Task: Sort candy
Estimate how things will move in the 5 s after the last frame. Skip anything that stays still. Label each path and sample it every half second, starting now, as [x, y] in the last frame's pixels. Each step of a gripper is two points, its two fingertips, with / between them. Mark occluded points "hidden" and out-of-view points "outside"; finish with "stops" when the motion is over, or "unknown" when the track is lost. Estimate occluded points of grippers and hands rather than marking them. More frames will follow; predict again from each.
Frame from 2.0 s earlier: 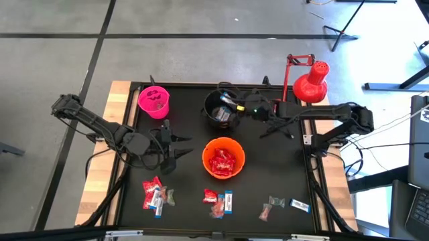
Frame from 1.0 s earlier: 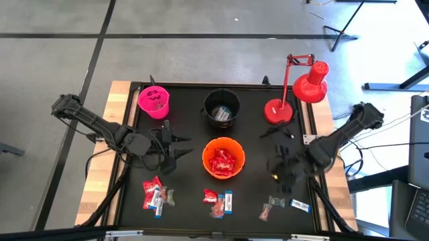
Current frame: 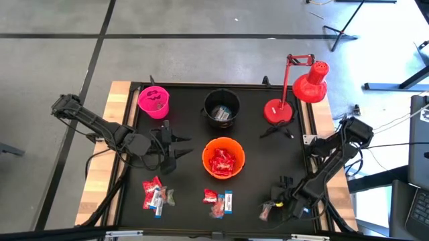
grey translucent candy packet: [276, 202] [273, 199] [263, 183] [234, 163] [219, 155] [216, 155] [216, 157] [176, 123] [146, 96] [150, 100] [154, 103]
left gripper: [192, 139]/[193, 149] [192, 139]/[193, 149] [192, 139]/[194, 149] [204, 146]/[206, 157] [215, 149]/[214, 161] [219, 151]/[218, 162] [219, 157]/[219, 159] [176, 122]/[178, 123] [145, 97]/[148, 98] [156, 113]/[156, 116] [167, 128]/[165, 134]
right gripper: [272, 196]/[274, 205] [271, 197]/[272, 200] [265, 182]/[265, 185] [237, 163]/[237, 165] [221, 155]/[221, 157] [219, 155]/[219, 157] [219, 155]/[219, 159] [225, 149]/[225, 159] [232, 148]/[232, 161] [241, 166]/[243, 178] [250, 184]/[254, 195]

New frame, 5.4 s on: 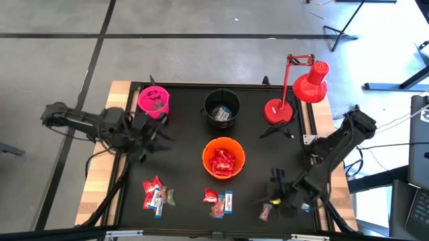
pink translucent candy packet: [265, 212] [265, 212] [265, 211] [264, 210] [256, 200] [238, 179] [222, 160] [218, 157] stops
left gripper: [176, 140]/[172, 149] [184, 153]/[180, 162] [188, 155]/[184, 164] [191, 154]/[188, 162] [195, 153]/[192, 161] [201, 152]/[199, 161] [209, 153]/[207, 161] [216, 152]/[214, 162] [218, 148]/[217, 161] [218, 147]/[218, 159] [217, 152]/[217, 157]
right gripper: [257, 199]/[263, 208] [262, 203]/[267, 213] [264, 205]/[267, 212] [264, 206]/[266, 210] [257, 197]/[259, 200] [241, 175]/[241, 177] [225, 155]/[225, 158] [222, 153]/[222, 156] stops

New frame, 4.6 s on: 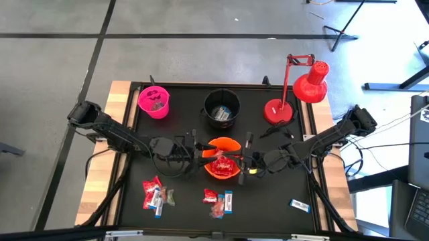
pink translucent candy packet: [219, 155] [219, 154] [219, 153] [195, 123] [160, 99] [153, 98] [154, 105] hidden [155, 106] stops
left gripper: [218, 147]/[218, 159] [217, 153]/[217, 156] [216, 153]/[216, 155] [190, 124]/[191, 126] [156, 100]/[158, 102] [148, 96]/[152, 99] [153, 97]/[161, 103] [182, 114]/[183, 122] [192, 127]/[193, 137] stops
right gripper: [221, 153]/[221, 156] [221, 153]/[221, 156] [222, 154]/[221, 161] [233, 151]/[231, 163] [236, 150]/[234, 164] [237, 151]/[234, 164] [240, 154]/[238, 168] [252, 170]/[255, 186] [258, 181]/[266, 196] [275, 190]/[281, 202] [292, 198]/[296, 209]

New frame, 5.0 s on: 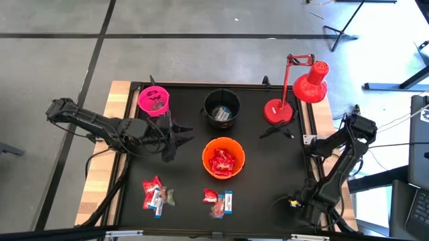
blue and white candy bar: [300, 206] hidden hidden hidden hidden hidden hidden [230, 117] [228, 106] [224, 104] [219, 110]
left gripper: [194, 129]/[194, 137] [194, 129]/[194, 137] [194, 128]/[195, 137] [194, 128]/[195, 137] [194, 128]/[195, 137] [196, 130]/[196, 139] [197, 132]/[197, 141] [199, 135]/[199, 143] [198, 139]/[198, 148] stops
right gripper: [292, 198]/[296, 209] [296, 201]/[298, 207] [290, 199]/[292, 204] [282, 196]/[283, 200] [273, 193]/[275, 196] [261, 171]/[262, 174] [247, 145]/[247, 148] [233, 119]/[233, 122] [228, 103]/[227, 106] [227, 108]/[226, 114] [228, 125]/[227, 136]

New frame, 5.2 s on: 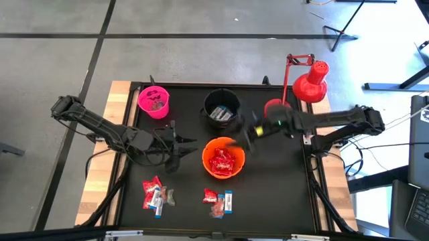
orange bucket of red candies: [223, 158] [223, 158] [223, 158] [225, 157] [223, 151] [221, 145] stops
pink translucent candy packet: [217, 207] [217, 207] [217, 207] [217, 207] [217, 207] [217, 207] [217, 207] [217, 207] [217, 207] [216, 205] [207, 197]
left gripper: [198, 140]/[198, 149] [198, 140]/[198, 149] [198, 140]/[198, 149] [198, 140]/[198, 149] [198, 139]/[198, 148] [198, 139]/[198, 147] [198, 139]/[198, 147] [199, 139]/[199, 148] [199, 141]/[199, 149] [198, 147]/[198, 155] [193, 162]/[192, 172]
right gripper: [228, 131]/[227, 145] [238, 182]/[240, 195] [220, 200]/[224, 212] [212, 202]/[217, 212] [214, 203]/[219, 212] [216, 204]/[221, 212] [214, 203]/[219, 211] [214, 204]/[219, 210] [216, 205]/[219, 209] [215, 204]/[217, 206] [209, 195]/[210, 198]

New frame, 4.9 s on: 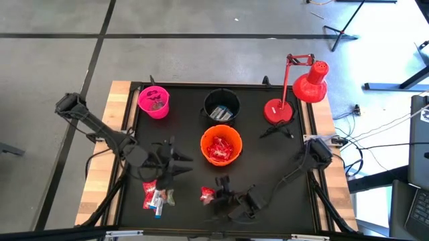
pink translucent candy packet: [208, 199] [202, 187] [198, 180] [195, 176] [194, 175] [188, 163] [175, 136] [161, 109] [154, 103] [153, 105] [153, 106]
left gripper: [194, 160]/[193, 169] [190, 172]/[188, 182] [195, 171]/[193, 181] [197, 171]/[195, 180] [192, 173]/[192, 175] [185, 160]/[185, 162] [172, 134]/[173, 136] [159, 108]/[160, 110] [152, 95]/[158, 100] [158, 121]/[159, 128] [160, 168]/[155, 175]
right gripper: [210, 198]/[212, 201] [204, 184]/[205, 187] [201, 178]/[201, 181] [198, 175]/[198, 177] [197, 175]/[198, 181] [198, 176]/[199, 187] [202, 181]/[203, 191] [205, 185]/[207, 195] [206, 187]/[208, 197] stops

